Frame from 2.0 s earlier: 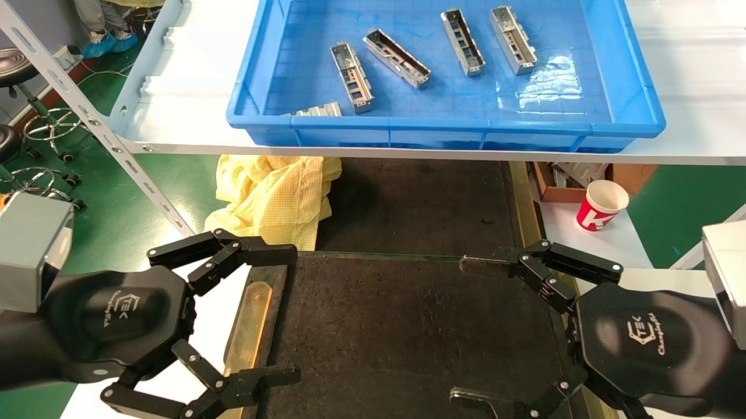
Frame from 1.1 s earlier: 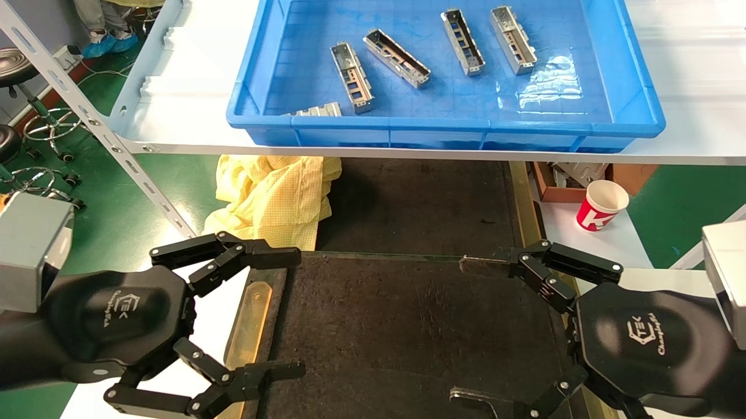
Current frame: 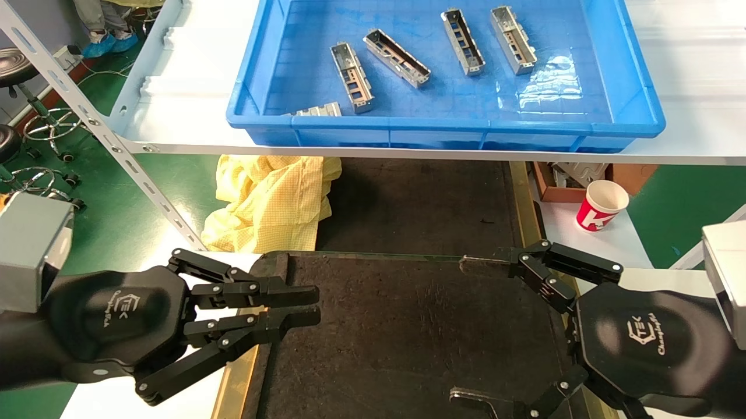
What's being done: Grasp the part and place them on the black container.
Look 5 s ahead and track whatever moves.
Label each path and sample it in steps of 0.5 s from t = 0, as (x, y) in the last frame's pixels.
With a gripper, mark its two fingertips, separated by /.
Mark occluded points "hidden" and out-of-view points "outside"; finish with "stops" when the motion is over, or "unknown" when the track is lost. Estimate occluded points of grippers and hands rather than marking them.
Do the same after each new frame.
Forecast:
metal part: (463, 42) (463, 42) (463, 42) (463, 42) (463, 42) (458, 41) (454, 41) (451, 36) (450, 24) (444, 40) (420, 164)
left gripper: (318, 296)/(319, 314) (318, 303)/(318, 308) (318, 303)/(318, 308) (317, 303)/(317, 308) (317, 303)/(317, 308) (317, 303)/(317, 308) (317, 303)/(317, 308) (317, 299)/(317, 312) (316, 291)/(319, 321) (314, 281)/(317, 333) (305, 267)/(308, 355)
right gripper: (460, 265)/(450, 397) (472, 65)/(439, 168) (459, 62)/(445, 133) (446, 58)/(450, 99) (434, 55)/(455, 65) (438, 56)/(457, 67) (442, 56)/(459, 68) (449, 53)/(462, 64) (463, 44)/(465, 53) (468, 59)/(463, 68) (442, 169)/(438, 185)

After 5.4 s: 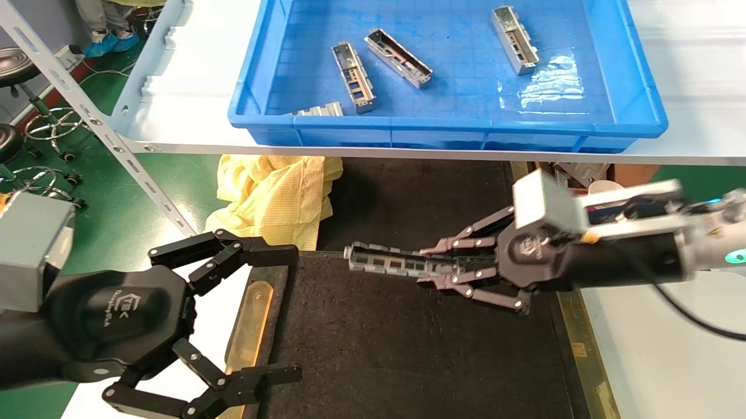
metal part: (401, 263) (364, 285) (330, 303) (326, 303) (322, 303) stops
right gripper: (421, 257)/(418, 278) (380, 276)/(375, 296) (344, 294)/(340, 313) (341, 295)/(338, 314) (338, 295)/(335, 314) (333, 298)/(330, 317) (330, 299)/(325, 318) (330, 284)/(321, 317) (332, 247)/(316, 311) (340, 243)/(322, 308) (354, 233)/(332, 306)

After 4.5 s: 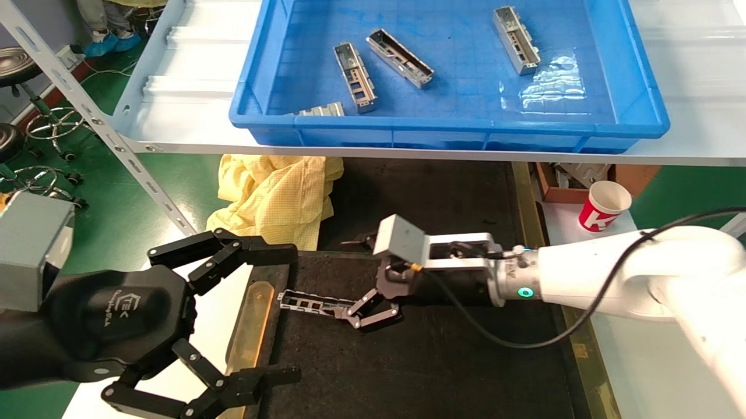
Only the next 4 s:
right gripper: (340, 243)/(322, 308) (354, 233)/(332, 306) (389, 229)/(368, 311) (427, 239)/(410, 342) (456, 261)/(445, 389) (462, 270)/(452, 405) (460, 267)/(451, 399) stops

